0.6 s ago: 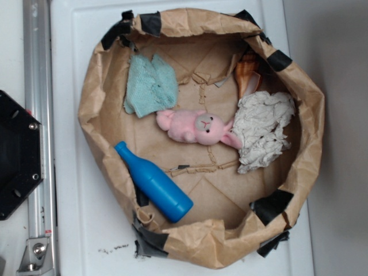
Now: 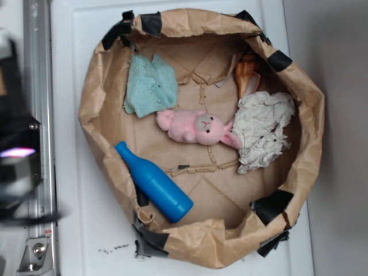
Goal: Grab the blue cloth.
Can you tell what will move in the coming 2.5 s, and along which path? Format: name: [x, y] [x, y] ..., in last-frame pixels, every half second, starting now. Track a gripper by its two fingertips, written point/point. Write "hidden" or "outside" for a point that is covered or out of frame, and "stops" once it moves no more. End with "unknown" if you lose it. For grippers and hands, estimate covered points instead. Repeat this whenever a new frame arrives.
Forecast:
robot's right gripper: [22, 80]/[28, 172] [173, 61]/[167, 125] [164, 68]/[150, 121] [151, 51]/[139, 98] [143, 63]/[137, 90] [141, 74]/[138, 89]

